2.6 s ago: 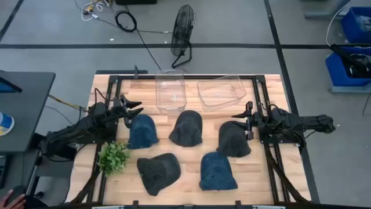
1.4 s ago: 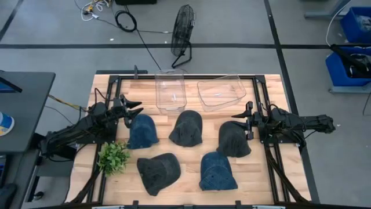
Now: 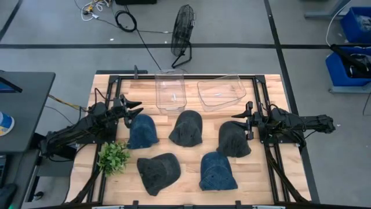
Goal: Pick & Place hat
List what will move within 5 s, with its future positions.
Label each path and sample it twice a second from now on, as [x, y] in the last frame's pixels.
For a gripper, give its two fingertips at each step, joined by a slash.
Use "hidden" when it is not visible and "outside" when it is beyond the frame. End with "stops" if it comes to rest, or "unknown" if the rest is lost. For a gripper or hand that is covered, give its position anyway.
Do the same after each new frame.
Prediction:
robot's left gripper: [142, 103]/[143, 108] [142, 103]/[143, 108] [142, 103]/[143, 108] [142, 103]/[143, 108] [142, 103]/[144, 109] [142, 103]/[144, 109] [142, 102]/[143, 107] [136, 96]/[137, 102] [144, 94]/[144, 100] [150, 95]/[152, 101] [151, 95]/[152, 101]
robot's right gripper: [231, 122]/[231, 117] [231, 122]/[231, 117] [231, 122]/[231, 117] [231, 122]/[231, 117] [231, 122]/[231, 117] [231, 122]/[231, 117] [231, 121]/[231, 116] [242, 114]/[242, 109] [231, 126]/[231, 121] [235, 141]/[235, 136] [233, 140]/[234, 134]

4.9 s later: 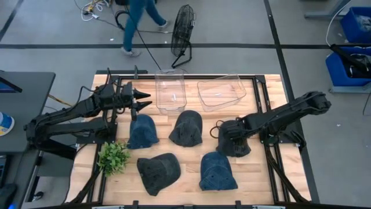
dark grey cap: [234, 140] [232, 136] [232, 134] [232, 134] [228, 128] [217, 101] [213, 95] [213, 97] [213, 100] [212, 103] [211, 103]
robot's right gripper: [234, 142]/[235, 136] [234, 139]/[235, 135] [225, 134]/[225, 127] [227, 134]/[227, 128] [225, 120]/[226, 119] [219, 94]/[219, 94] [215, 83]/[215, 83] [214, 89]/[214, 89] [214, 94]/[214, 93] [213, 96]/[214, 94] [213, 94]/[215, 89]

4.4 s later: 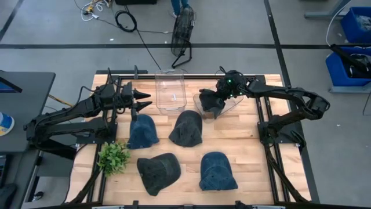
dark grey cap: [187, 129] [187, 129] [187, 129] [187, 129] [187, 129] [188, 129] [182, 133] [203, 109] [215, 96] stops
robot's left gripper: [151, 96]/[152, 102] [151, 96]/[152, 102] [151, 97]/[152, 103] [154, 112]/[153, 119] [164, 126]/[162, 133] [165, 128]/[164, 135] stops
robot's right gripper: [213, 96]/[214, 95] [213, 95]/[215, 91] [204, 108]/[204, 102] [189, 127]/[189, 121] [189, 128]/[190, 123] [190, 125]/[190, 124] [183, 127]/[183, 127] [211, 93]/[211, 93] [223, 88]/[223, 88] [221, 91]/[221, 91] [222, 97]/[222, 97]

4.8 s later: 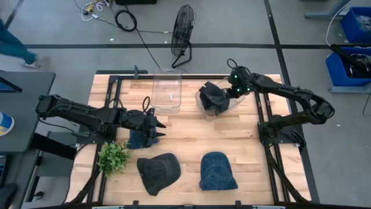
dark grey cap: [159, 172] [159, 172] [159, 172] [159, 172] [159, 172] [159, 172] [159, 171] [164, 166] [176, 145] [184, 129] [183, 127]
robot's left gripper: [166, 128]/[166, 134] [166, 128]/[166, 134] [166, 127]/[166, 134] [165, 133]/[164, 140] [160, 154]/[156, 161] [159, 163]/[155, 169] [160, 166]/[156, 172] [162, 163]/[162, 163] [181, 137]/[181, 138] [184, 124]/[184, 124] [183, 124]/[183, 125]
robot's right gripper: [224, 97]/[224, 97] [222, 98]/[223, 97] [218, 91]/[221, 90] [211, 99]/[213, 97] [199, 107]/[200, 104] [199, 110]/[201, 106] [200, 108]/[201, 105] [201, 110]/[202, 107] [194, 125]/[195, 120] [186, 127]/[187, 122] [184, 123]/[185, 120]

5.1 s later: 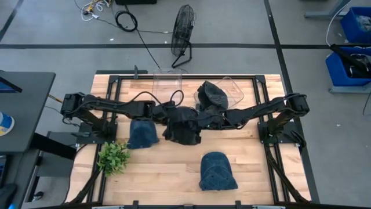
dark grey cap: [183, 127] [183, 128] [183, 129] [184, 130] [188, 134] [206, 117] [223, 100] [219, 97] stops
robot's left gripper: [183, 125]/[183, 125] [182, 125]/[182, 126] [183, 127]/[183, 127] [183, 126]/[183, 126] [183, 120]/[183, 126] [182, 115]/[182, 121] [182, 115]/[183, 121] [182, 115]/[183, 121] [182, 115]/[183, 121] [182, 115]/[183, 121] [177, 118]/[177, 125]
robot's right gripper: [184, 124]/[185, 122] [184, 127]/[184, 122] [183, 127]/[184, 120] [184, 124]/[184, 123] [189, 128]/[189, 128] [206, 118]/[207, 118] [232, 88]/[232, 88] [226, 88]/[226, 88] [227, 94]/[227, 93] [227, 95]/[229, 94] [226, 93]/[229, 90]

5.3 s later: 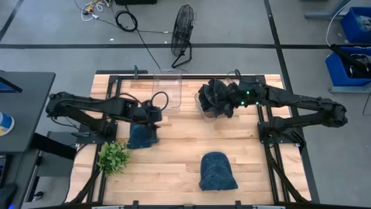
blue denim cap: [143, 132] [143, 132] [143, 132] [143, 132] [142, 132] [145, 131] [160, 121] [165, 99] stops
robot's left gripper: [159, 121]/[159, 128] [140, 124]/[141, 130] [140, 125]/[141, 130] [140, 126]/[141, 130] [140, 126]/[141, 130] [140, 128]/[140, 128] [159, 119]/[159, 119] [160, 90]/[161, 91] [162, 86]/[163, 87] [162, 93]/[162, 94] [162, 86]/[163, 87]
robot's right gripper: [215, 105]/[216, 101] [203, 121]/[204, 117] [201, 123]/[202, 119] stops

